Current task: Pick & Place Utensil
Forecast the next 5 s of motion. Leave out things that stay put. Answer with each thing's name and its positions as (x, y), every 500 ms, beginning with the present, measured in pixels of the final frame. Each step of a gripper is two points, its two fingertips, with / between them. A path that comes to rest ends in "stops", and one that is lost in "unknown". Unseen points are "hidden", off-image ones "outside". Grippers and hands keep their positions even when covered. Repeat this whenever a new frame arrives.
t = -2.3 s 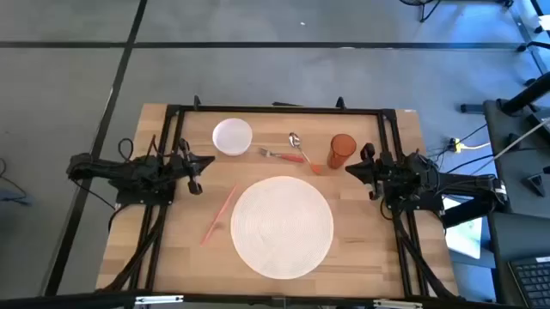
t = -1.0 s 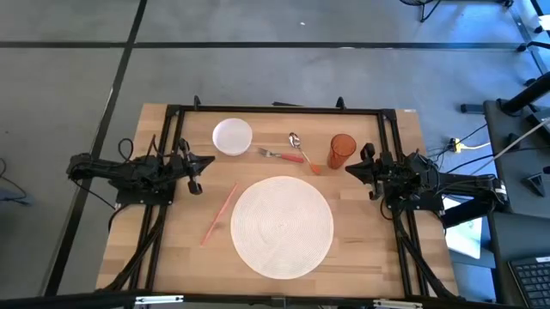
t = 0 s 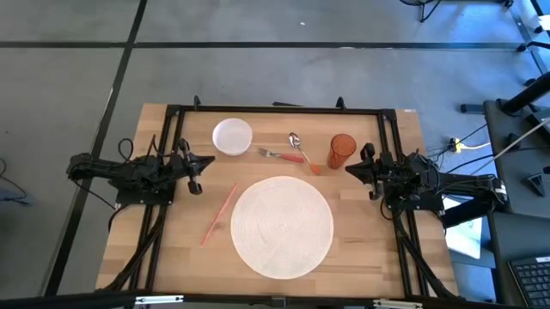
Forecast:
robot's left gripper: (215, 158)/(215, 158) (215, 158)/(215, 158) (215, 158)/(215, 158) (215, 158)/(215, 158) (215, 157)/(215, 157) (213, 155)/(213, 155) (213, 148)/(213, 148) (224, 140)/(224, 140) (241, 144)/(244, 153) (236, 145)/(241, 155) (236, 147)/(238, 152)

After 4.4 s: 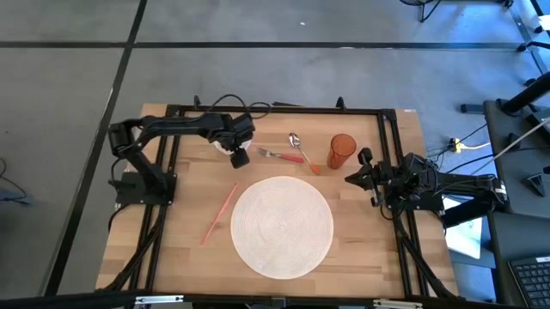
white bowl: (232, 136) (233, 135) (240, 137) (258, 157) (272, 193) (283, 223) stops
robot's left gripper: (237, 144)/(241, 154) (236, 146)/(239, 154) (238, 148)/(238, 148) (268, 193)/(268, 193) (279, 241)/(279, 242) (274, 245)/(273, 245) (274, 233)/(271, 240) (260, 189)/(260, 189) (244, 159)/(244, 159) (226, 160)/(226, 160) (219, 156)/(219, 157)

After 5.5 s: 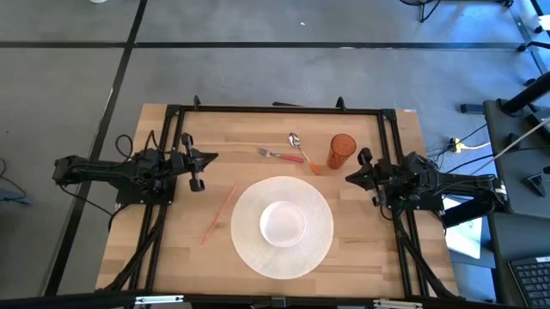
red translucent cup: (341, 151) (341, 151) (341, 151) (341, 151) (341, 151) (341, 151) (339, 152) (334, 172) (329, 200) (326, 208) (326, 208)
robot's right gripper: (346, 179)/(346, 178) (345, 160)/(345, 160) (342, 156)/(343, 144) (341, 161)/(344, 145) (340, 159)/(343, 144) (338, 159)/(341, 149) (340, 157)/(340, 156) (335, 183)/(335, 183) (330, 220)/(330, 220) (326, 222)/(325, 220) (332, 217)/(329, 207)

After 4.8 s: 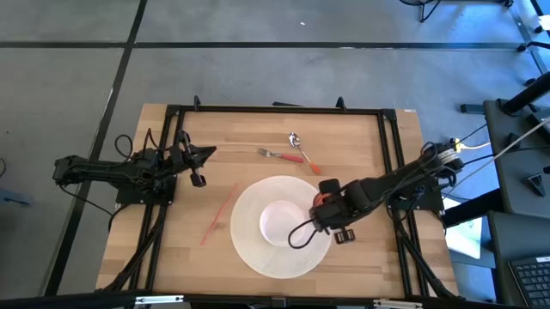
pink straw: (219, 215) (219, 215) (219, 215) (219, 215) (219, 215) (219, 215) (219, 215) (219, 215) (219, 215) (225, 202) (231, 190)
robot's left gripper: (216, 147)/(216, 148) (216, 147)/(216, 148) (216, 147)/(216, 147) (216, 147)/(216, 147) (226, 169)/(226, 169) (229, 197)/(229, 197) (234, 194)/(237, 201) (231, 186)/(235, 195) (232, 189)/(236, 197) (232, 192)/(234, 195) (242, 187)/(242, 187)
robot's right gripper: (328, 220)/(325, 211) (340, 199)/(337, 189) (368, 186)/(367, 186) (366, 190)/(366, 190) (362, 193)/(362, 193) (361, 194)/(361, 194) stops

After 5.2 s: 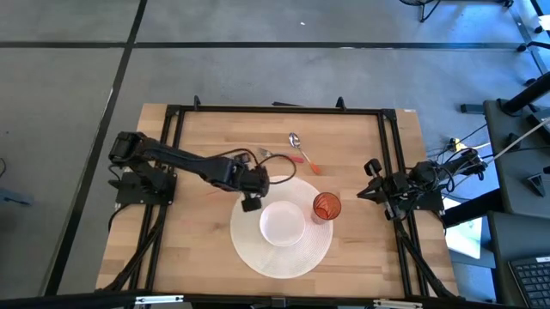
pink straw: (234, 185) (322, 201) (327, 210) (333, 203) (335, 196) stops
robot's left gripper: (257, 182)/(257, 182) (317, 191)/(317, 191) (332, 202)/(332, 202) (341, 195)/(341, 195) (346, 182)/(346, 182) (346, 183)/(346, 184) (332, 167)/(330, 178) (258, 141)/(258, 141) (248, 145)/(248, 145) (266, 149)/(266, 150) (279, 136)/(278, 145)

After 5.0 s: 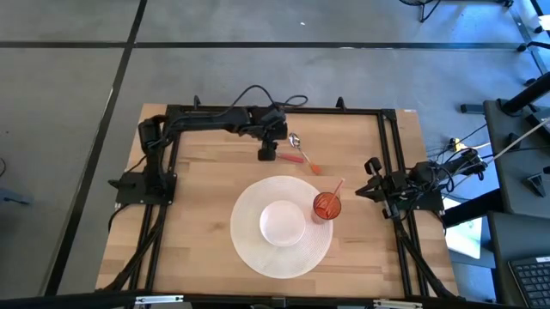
fork with pink handle: (282, 155) (282, 155) (282, 155) (282, 155) (284, 156) (286, 157) (287, 162) (288, 187) (297, 219) (297, 221) (297, 224)
robot's left gripper: (279, 136)/(278, 145) (267, 146)/(267, 155) (271, 150)/(269, 159) (276, 153)/(274, 162) (275, 156)/(274, 162) (275, 159)/(275, 159) (282, 157)/(282, 157) (282, 182)/(282, 182) (292, 219)/(292, 219) (291, 220)/(291, 220) (290, 224)/(290, 224)

